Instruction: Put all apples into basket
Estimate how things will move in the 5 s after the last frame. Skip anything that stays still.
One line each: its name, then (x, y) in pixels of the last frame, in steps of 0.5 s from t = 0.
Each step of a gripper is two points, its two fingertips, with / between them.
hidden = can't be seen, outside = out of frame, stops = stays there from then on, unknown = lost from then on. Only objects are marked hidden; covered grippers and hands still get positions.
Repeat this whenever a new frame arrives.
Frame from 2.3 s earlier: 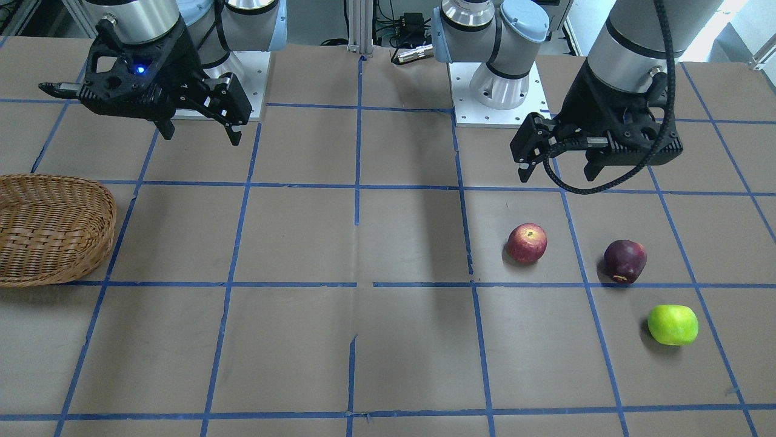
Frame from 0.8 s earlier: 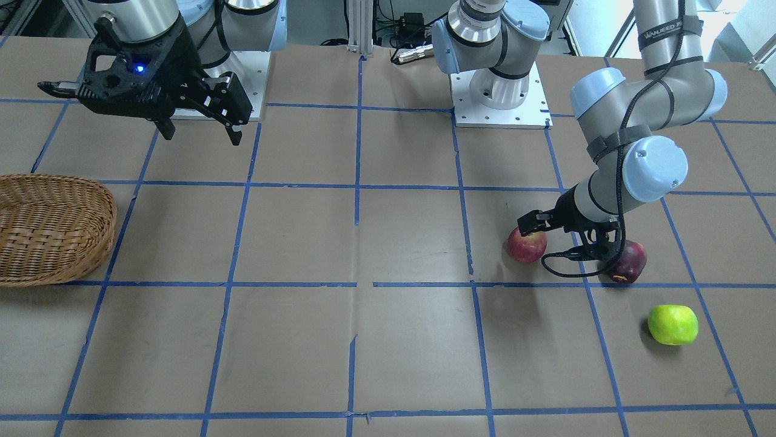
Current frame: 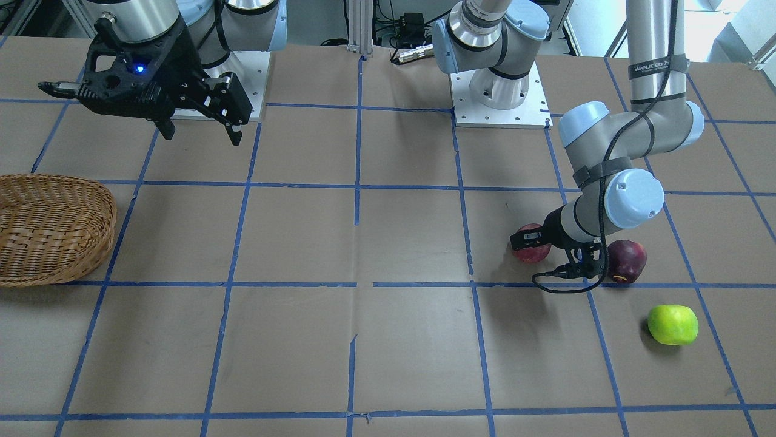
red apple: (529, 244) (478, 254) (394, 256) (352, 258) (352, 259) (352, 260) (352, 260) (346, 259) (285, 252) (225, 246) (161, 238)
dark purple apple: (624, 260) (624, 260) (624, 260) (624, 260) (624, 260) (624, 260) (624, 260) (619, 259) (560, 252) (500, 246) (439, 239)
robot's left gripper: (545, 242)/(515, 246) (500, 249)/(468, 256) (387, 250)/(354, 255) (373, 252)/(331, 256) (456, 266)/(410, 264) (597, 255)/(551, 253) (655, 274)/(613, 266) (644, 275)/(606, 267) (630, 261)/(596, 254) (612, 253)/(575, 248) (456, 243)/(420, 246)
robot's right gripper: (236, 140)/(175, 136) (236, 140)/(174, 136) (236, 141)/(175, 136) (236, 144)/(176, 139) (269, 190)/(212, 186) (349, 245)/(299, 242) (368, 258)/(323, 257) (376, 259)/(334, 261) (373, 258)/(339, 260) (334, 248)/(295, 246) (194, 242)/(151, 235)

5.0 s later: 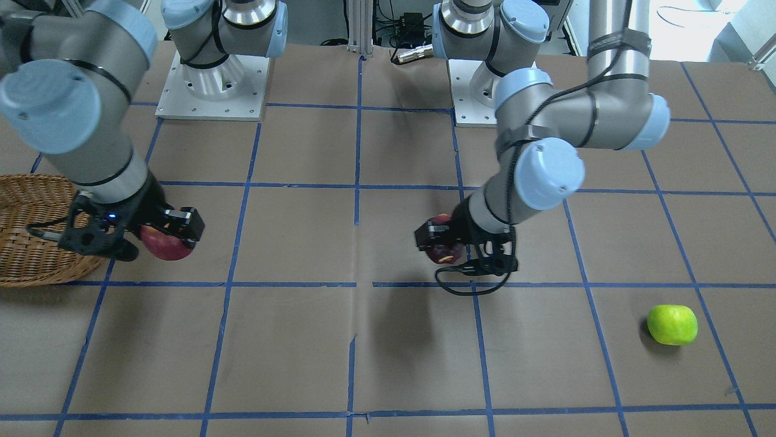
red apple: (167, 239) (54, 227) hidden hidden hidden hidden hidden (15, 227) stops
dark purple apple: (444, 239) (364, 239) (351, 244) (356, 246) (369, 245) (369, 245) (369, 245) (369, 245) (369, 245) (362, 247) (354, 250)
green apple: (672, 324) (672, 324) (672, 324) (672, 324) (672, 324) (672, 324) (672, 324) (672, 324) (674, 323) (633, 304) (575, 277)
robot's left gripper: (465, 243)/(429, 246) (376, 243)/(341, 244) (369, 243)/(330, 244) (403, 255)/(358, 256) (601, 253)/(555, 249) (726, 302)/(678, 289) (721, 322)/(674, 310) (698, 325)/(655, 316) (689, 327)/(650, 320) (664, 297)/(623, 293) (566, 262)/(525, 263)
robot's right gripper: (201, 243)/(158, 236) (86, 230)/(39, 224) (5, 226)/outside outside outside (2, 214)/outside (162, 221)/(107, 233) (325, 239)/(277, 246) (388, 251)/(345, 257) (389, 248)/(348, 253) (382, 252)/(346, 257)

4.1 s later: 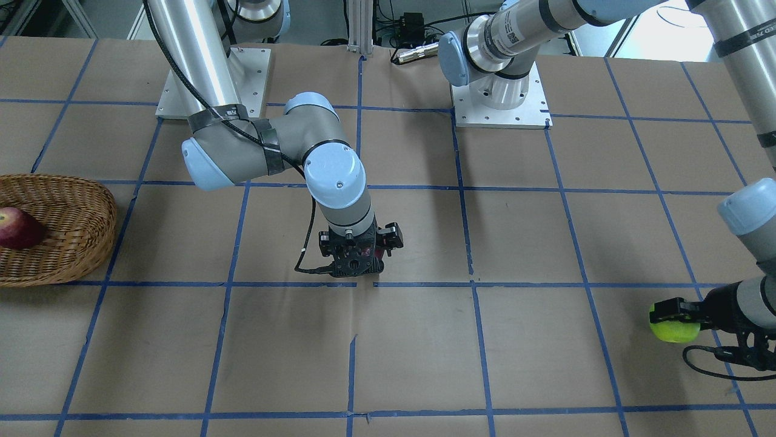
dark purple apple: (369, 245) (360, 248) (351, 251) (246, 252) (49, 252) hidden hidden (7, 260) hidden hidden hidden
green apple: (674, 323) (616, 296) (558, 269) (483, 260) (390, 267) (362, 267) (343, 266) stops
robot's left gripper: (689, 324)/(651, 317) (636, 286)/(593, 283) (548, 256)/(508, 258) (474, 253)/(435, 259) (403, 261)/(363, 266) (366, 265)/(327, 270) (364, 261)/(323, 265) (396, 263)/(350, 267) (464, 251)/(415, 250) (532, 206)/(480, 206) (554, 189)/(498, 190)
robot's right gripper: (388, 251)/(346, 255) (389, 247)/(349, 253) (366, 255)/(329, 260) (230, 265)/(184, 268) (75, 255)/(25, 259) outside outside outside (112, 226)/(64, 246) (261, 247)/(213, 260) (356, 265)/(311, 273)

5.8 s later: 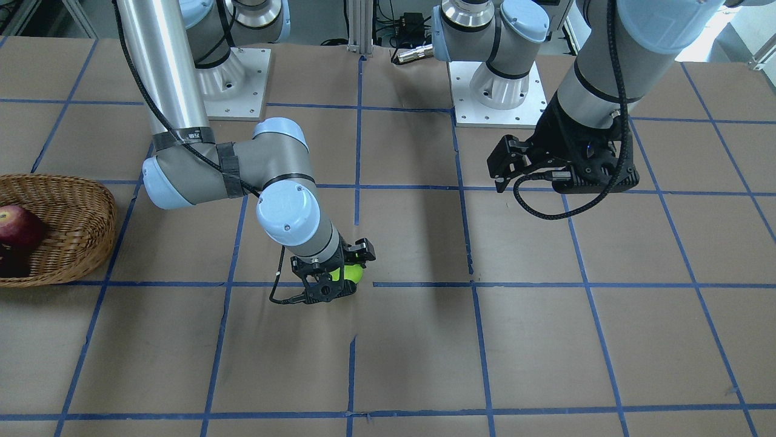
green apple: (347, 268) (235, 259) (129, 250) (100, 251) (71, 253) (42, 254) stops
robot's right gripper: (363, 264)/(325, 273) (307, 264)/(264, 272) (156, 242)/(108, 253) (73, 218)/(29, 235) (55, 210)/(5, 232) (28, 146)/outside (42, 106)/outside (157, 102)/(94, 120) (220, 120)/(156, 123) (217, 139)/(151, 139) (218, 146)/(151, 147)

